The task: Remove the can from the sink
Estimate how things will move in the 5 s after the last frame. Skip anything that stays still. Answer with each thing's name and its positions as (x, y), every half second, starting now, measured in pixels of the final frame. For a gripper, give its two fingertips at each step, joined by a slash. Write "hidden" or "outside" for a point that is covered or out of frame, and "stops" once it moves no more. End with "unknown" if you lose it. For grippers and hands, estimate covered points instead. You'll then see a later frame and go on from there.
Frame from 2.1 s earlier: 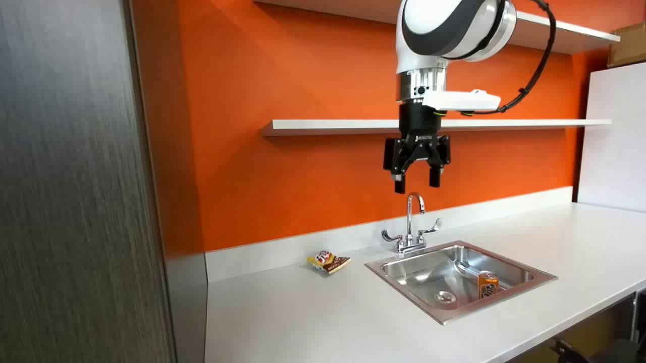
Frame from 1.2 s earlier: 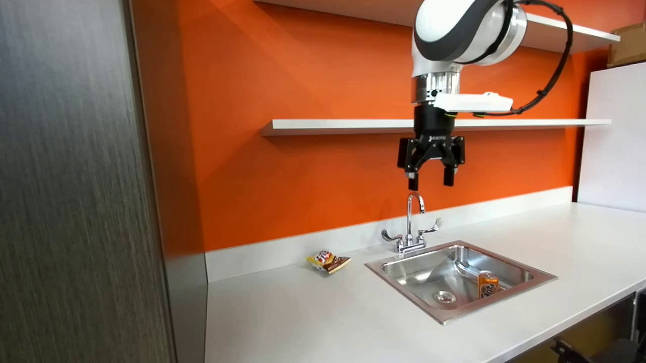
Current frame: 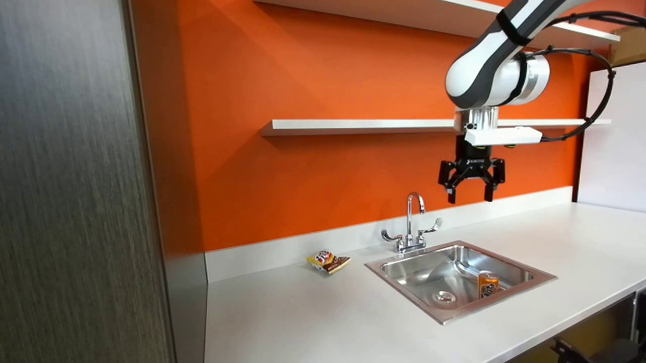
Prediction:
gripper: (486, 200)/(454, 203) (491, 211)/(459, 213) (498, 214)/(467, 217) (498, 214)/(467, 217) (500, 218)/(469, 221) (518, 234)/(486, 237) (516, 241)/(486, 244) (514, 251)/(485, 255) (514, 258)/(485, 262) (512, 265)/(484, 270) (506, 271)/(479, 275)

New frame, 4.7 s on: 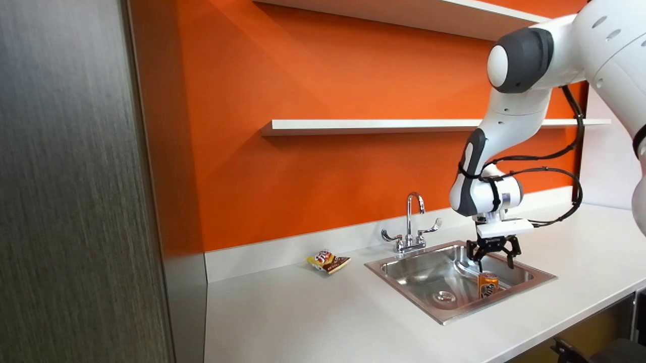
orange Fanta can: (488, 288) (488, 288) (487, 288) (487, 288) (486, 288) (484, 283) (482, 270) (478, 257) (466, 249) (445, 249) (418, 253)
gripper: (510, 267)/(483, 272) (505, 272)/(478, 276) (502, 276)/(476, 280) (502, 279)/(476, 283) (497, 282)/(479, 285) (494, 277)/(476, 279) (492, 264)/(475, 266) (487, 251)/(469, 254) (478, 241)/(460, 244) (454, 239)/(438, 244) (423, 242)/(409, 248)

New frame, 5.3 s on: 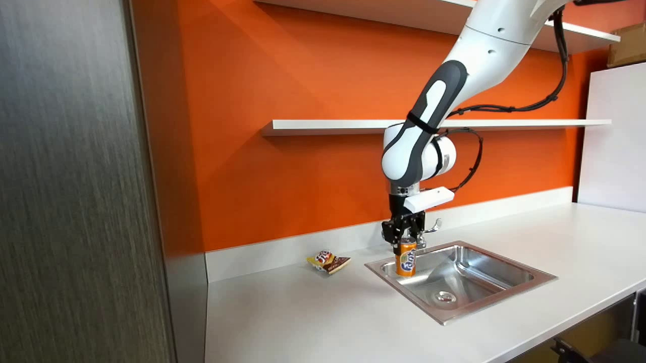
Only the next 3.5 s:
orange Fanta can: (406, 257) (402, 273) (401, 283) stops
gripper: (412, 246)/(398, 253) (406, 260)/(393, 269) (405, 271)/(393, 280) (407, 268)/(389, 281) (405, 260)/(386, 273) (409, 247)/(387, 259) (427, 242)/(402, 253) unknown

